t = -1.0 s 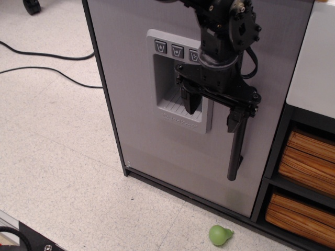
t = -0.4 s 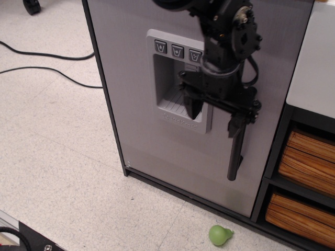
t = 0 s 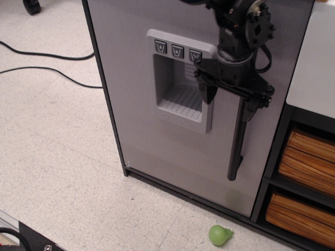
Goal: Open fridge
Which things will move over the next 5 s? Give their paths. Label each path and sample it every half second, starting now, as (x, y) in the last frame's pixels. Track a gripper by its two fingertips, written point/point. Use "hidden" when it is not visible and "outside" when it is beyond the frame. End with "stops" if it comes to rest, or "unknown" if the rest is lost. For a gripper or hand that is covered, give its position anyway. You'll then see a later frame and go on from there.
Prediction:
gray toy fridge door: (195, 93) (195, 93) (195, 93) (189, 101) (178, 112) (170, 118) (176, 113) (182, 109) (182, 109) (180, 110) (174, 116)
black robot gripper: (208, 104)/(245, 121) (226, 99)/(256, 111) (236, 98)/(254, 105) (221, 113)/(234, 120) (191, 134)/(207, 145) (165, 160)/(192, 182) (197, 205)/(228, 240) (251, 214)/(287, 245) (295, 192)/(334, 217) (266, 149)/(307, 170) (245, 144)/(283, 163)

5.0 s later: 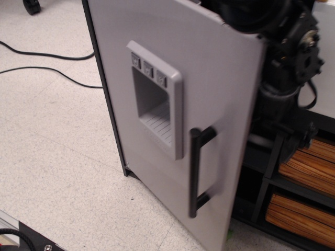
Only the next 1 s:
gray toy fridge door: (174, 116) (140, 130) (93, 143)
black robot gripper: (245, 144)/(283, 163) (172, 148)/(207, 166) (107, 158)/(140, 183)

